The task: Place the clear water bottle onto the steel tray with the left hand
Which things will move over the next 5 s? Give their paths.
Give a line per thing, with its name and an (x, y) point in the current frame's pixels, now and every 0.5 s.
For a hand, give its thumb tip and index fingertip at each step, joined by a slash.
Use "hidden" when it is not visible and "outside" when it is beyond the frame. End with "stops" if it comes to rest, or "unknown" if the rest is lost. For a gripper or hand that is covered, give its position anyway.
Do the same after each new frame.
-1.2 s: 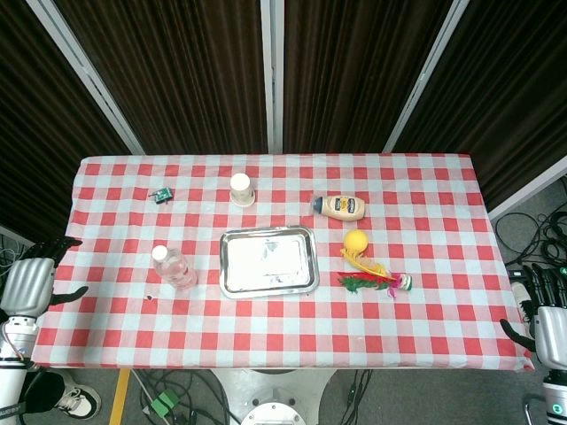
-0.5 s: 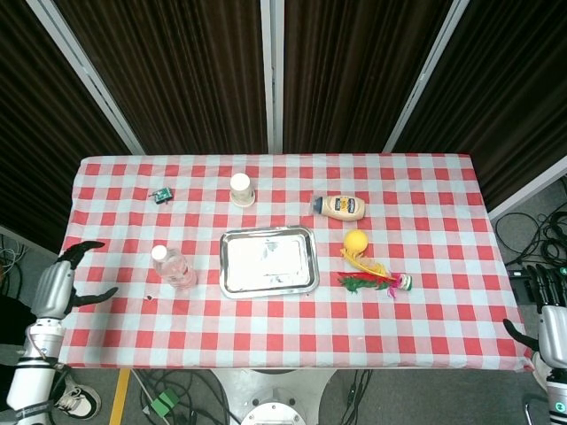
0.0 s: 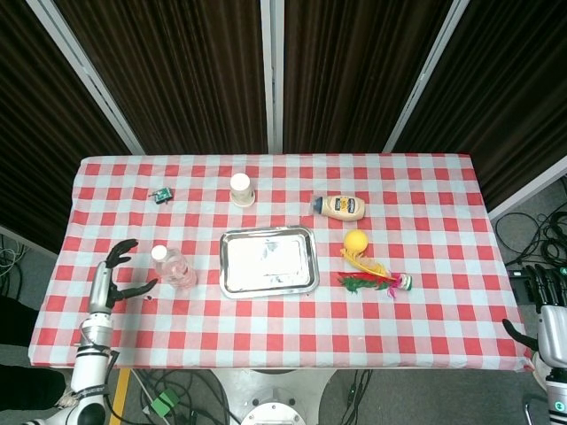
clear water bottle: (175, 268) (176, 268) (182, 267) (175, 260) (178, 234) (183, 222) (188, 209) (208, 206) (201, 197) (218, 213) (236, 237)
left hand: (157, 280)/(137, 242) (180, 283)/(161, 242) (197, 279)/(183, 242) (194, 258)/(182, 240) (199, 232)/(186, 215) (203, 218)/(190, 200) (208, 208)/(196, 188) (228, 205)/(217, 185) (221, 197)/(210, 177) (237, 213)/(227, 193) (254, 236)/(245, 216)

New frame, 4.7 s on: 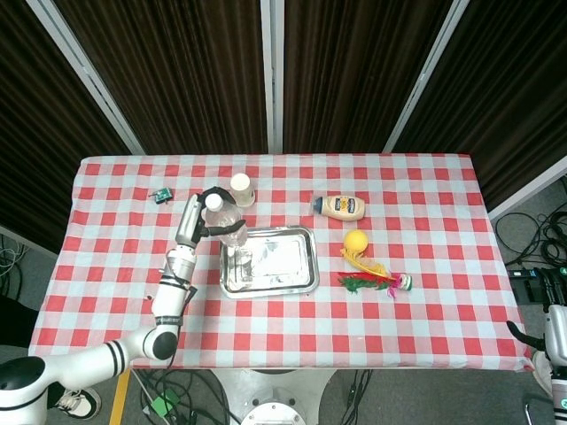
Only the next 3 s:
clear water bottle: (226, 221) (243, 248) (245, 253) (252, 253) stops
left hand: (245, 221)/(235, 201) (260, 246)/(252, 227) (260, 250)/(254, 228) (246, 233)/(240, 200) (205, 212)/(195, 172) (130, 224)/(122, 185) (93, 268)/(95, 230)

